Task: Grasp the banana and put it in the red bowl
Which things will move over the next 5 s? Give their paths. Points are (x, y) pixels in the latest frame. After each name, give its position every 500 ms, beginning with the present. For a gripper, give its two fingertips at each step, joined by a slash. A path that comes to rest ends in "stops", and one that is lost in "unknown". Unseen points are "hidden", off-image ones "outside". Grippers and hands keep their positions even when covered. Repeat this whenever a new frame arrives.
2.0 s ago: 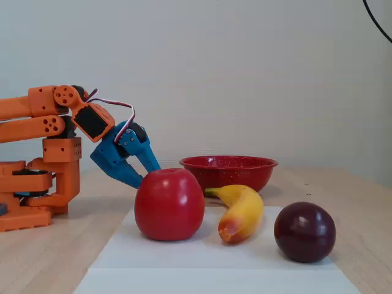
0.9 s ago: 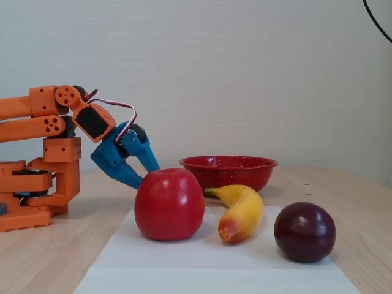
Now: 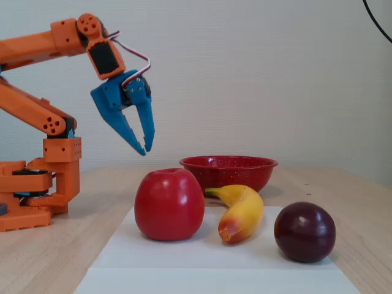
yellow banana: (241, 211) (241, 211) (241, 211) (241, 211) (241, 211) (241, 211) (241, 211) (238, 210) (227, 209) (224, 181) (222, 146)
blue robot gripper: (145, 155)/(149, 151) (157, 132)/(162, 129) (178, 143)/(212, 135) (197, 172)/(275, 148) (209, 193)/(293, 167) (213, 209)/(299, 189) (217, 219)/(298, 203) (218, 217)/(273, 217) (213, 211)/(251, 216) (214, 182)/(249, 185) (211, 147)/(248, 148)

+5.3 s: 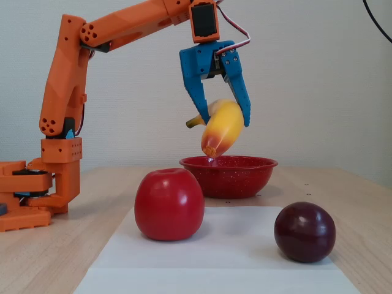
yellow banana: (221, 126) (219, 128) (217, 131) (225, 142) (239, 158) stops
blue robot gripper: (209, 127)/(247, 127) (208, 133)/(240, 128) (207, 139)/(233, 129) (206, 150)/(233, 137) (205, 164)/(236, 148) (203, 143)/(207, 140) (198, 100)/(202, 97) (190, 123)/(194, 118) (183, 145)/(186, 140) (179, 170)/(184, 167) (173, 175)/(180, 169)

